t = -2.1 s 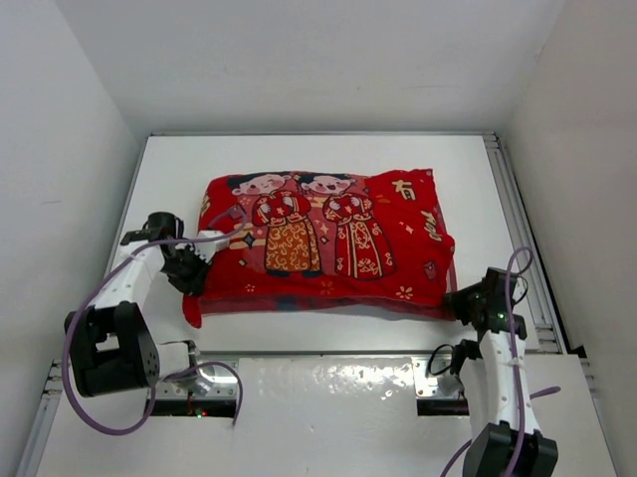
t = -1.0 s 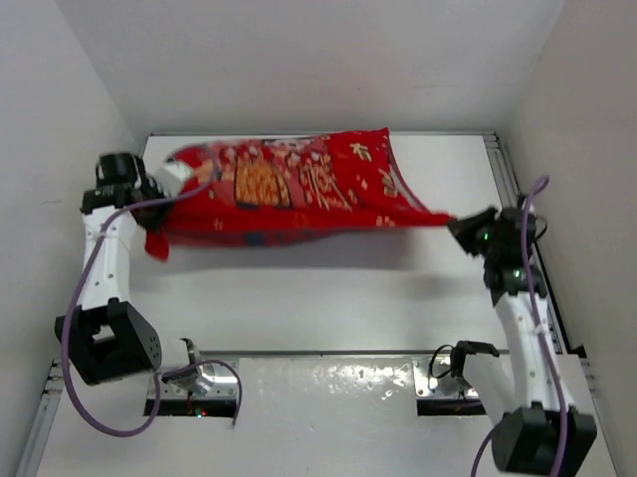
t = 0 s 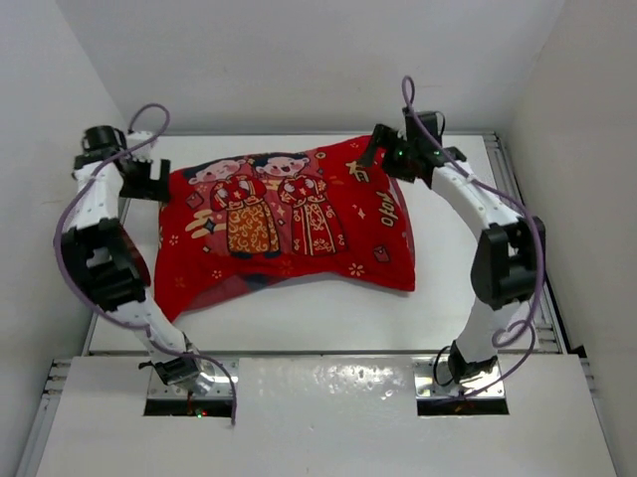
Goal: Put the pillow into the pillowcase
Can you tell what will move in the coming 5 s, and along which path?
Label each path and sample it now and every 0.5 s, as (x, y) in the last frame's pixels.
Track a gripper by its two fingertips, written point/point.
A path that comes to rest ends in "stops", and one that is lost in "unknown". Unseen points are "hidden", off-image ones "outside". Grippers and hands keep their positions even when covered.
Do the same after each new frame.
red printed pillowcase with pillow: (285, 220) (309, 217) (327, 212) (330, 215) (330, 215) (330, 215) (330, 215) (329, 211) (317, 181) (297, 142) (324, 219)
robot's left gripper: (134, 193)/(169, 197) (211, 178)/(212, 179) (227, 174)/(229, 174) (223, 172)/(231, 175) (179, 152)/(213, 162) (174, 147)/(208, 153) (216, 142)/(240, 134) (261, 146)/(262, 146) (226, 91)/(227, 91) (180, 54)/(183, 55) (201, 157)/(208, 159)
robot's right gripper: (361, 162)/(389, 173) (394, 200)/(399, 204) (422, 192)/(424, 194) (424, 190)/(436, 200) (447, 167)/(476, 185) (455, 153)/(480, 173) (432, 151)/(451, 172) (432, 153)/(433, 154) (451, 90)/(451, 90) (473, 87)/(473, 88) (474, 98)/(475, 98)

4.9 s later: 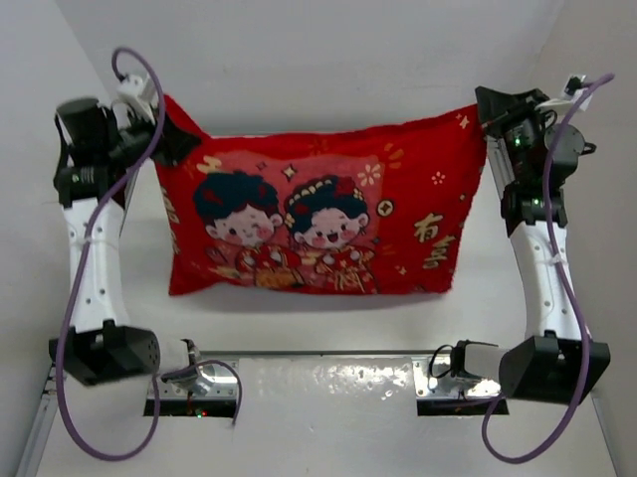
red printed pillowcase with pillow: (322, 212) (332, 252) (332, 252) (332, 252) (332, 252) (323, 244) (298, 173) (305, 189) (303, 201) (293, 196) (296, 189)
robot's left gripper: (196, 136)/(200, 138) (210, 180)/(222, 184) (192, 161)/(211, 167) (177, 163)/(203, 161) (193, 179)/(218, 176) (173, 145)/(175, 145) (103, 68)/(107, 70) (85, 60)/(89, 61) (144, 146)/(146, 145) (164, 124)/(168, 123) (140, 120)/(172, 113)
robot's right gripper: (482, 87)/(483, 88) (435, 139)/(436, 139) (437, 142)/(438, 142) (437, 148)/(438, 148) (439, 151)/(440, 151) (450, 139)/(451, 139) (505, 108)/(506, 108) (535, 75)/(537, 76) (435, 113)/(436, 114) (416, 107)/(422, 111) (427, 110)/(455, 124)

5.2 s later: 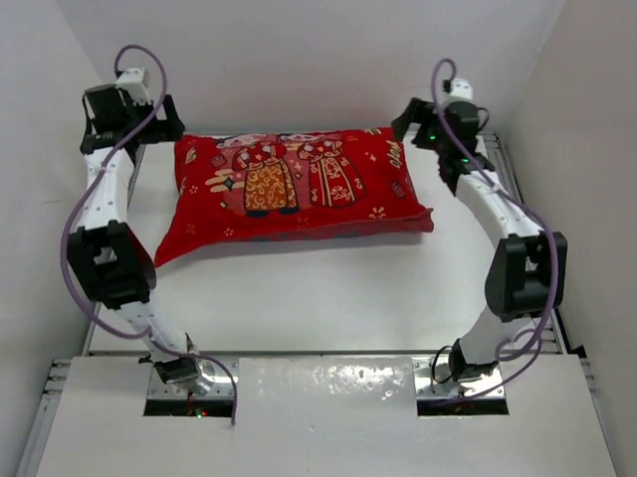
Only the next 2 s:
red printed pillowcase with pillow: (297, 186) (298, 195) (303, 204) stops
robot's left gripper: (151, 127)/(186, 127) (193, 177)/(225, 183) (191, 181)/(224, 188) (61, 131)/(112, 128) (53, 179)/(104, 172)
robot's right gripper: (395, 123)/(426, 129) (383, 201)/(396, 207) (411, 208)/(426, 218) (490, 168)/(524, 189) (479, 198)/(512, 219)

